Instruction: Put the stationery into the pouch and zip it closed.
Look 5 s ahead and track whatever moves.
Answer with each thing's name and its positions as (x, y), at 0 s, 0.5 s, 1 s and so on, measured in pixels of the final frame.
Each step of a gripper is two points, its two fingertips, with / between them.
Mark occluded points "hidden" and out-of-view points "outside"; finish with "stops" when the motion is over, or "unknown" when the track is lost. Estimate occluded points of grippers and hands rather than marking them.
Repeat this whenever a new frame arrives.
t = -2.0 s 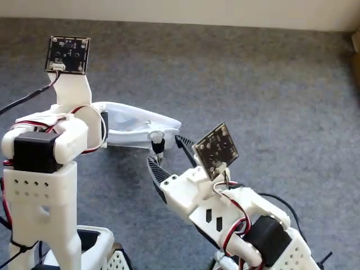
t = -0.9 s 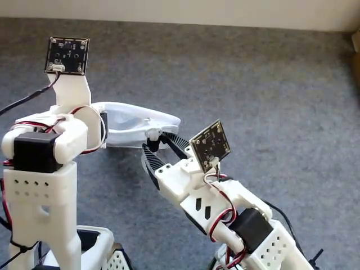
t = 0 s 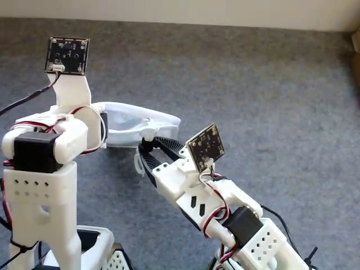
translucent zipper pouch: (133, 126) (141, 126) (171, 135) (195, 147) (207, 155) (217, 162) (218, 157) (219, 156) (220, 154) (215, 152) (206, 150)
left gripper: (98, 120)/(104, 122) (96, 117)/(114, 118) (140, 112)/(158, 117) (187, 124)/(207, 136) (203, 133)/(222, 148) (213, 141)/(228, 157) (165, 136)/(178, 144) (177, 140)/(187, 154) (189, 145)/(197, 165) (188, 149)/(193, 167) (178, 154)/(181, 163)
right gripper: (140, 145)/(154, 138) (152, 161)/(164, 153) (173, 185)/(184, 176) (184, 196)/(195, 186) (186, 197)/(197, 188) (187, 197)/(198, 188) (192, 185)/(204, 177) (193, 182)/(206, 173) (195, 178)/(207, 170) (197, 173)/(211, 165) (201, 167)/(215, 159)

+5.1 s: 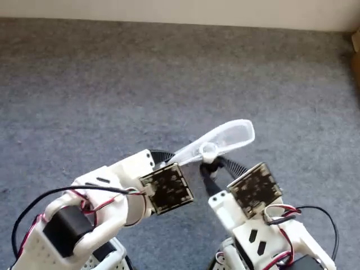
translucent zipper pouch: (205, 149) (182, 148) (166, 147) (148, 135) (134, 119) (156, 158) (155, 184) (154, 200) stops
left gripper: (175, 155)/(179, 162) (155, 160)/(159, 166) (138, 161)/(143, 167) (123, 147)/(130, 154) (119, 126)/(128, 137) (143, 150)/(162, 174) (120, 149)/(144, 167) (101, 150)/(122, 161) (86, 152)/(95, 155) (78, 152)/(87, 153) (87, 158)/(96, 160)
right gripper: (202, 165)/(216, 157) (223, 134)/(235, 131) (243, 121)/(258, 118) (254, 120)/(280, 118) (251, 124)/(290, 122) (238, 133)/(272, 128) (230, 147)/(249, 145) (227, 155)/(236, 154) (231, 153)/(240, 152) (239, 153)/(247, 153) (238, 168)/(246, 168)

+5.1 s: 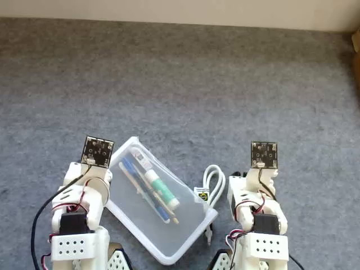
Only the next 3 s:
left gripper: (90, 159)/(98, 161) (92, 163)/(100, 165) (94, 167)/(102, 169) stops
right gripper: (237, 172)/(245, 172) (238, 169)/(246, 169) (239, 166)/(247, 167) (241, 158)/(249, 158) (242, 154)/(250, 154) stops

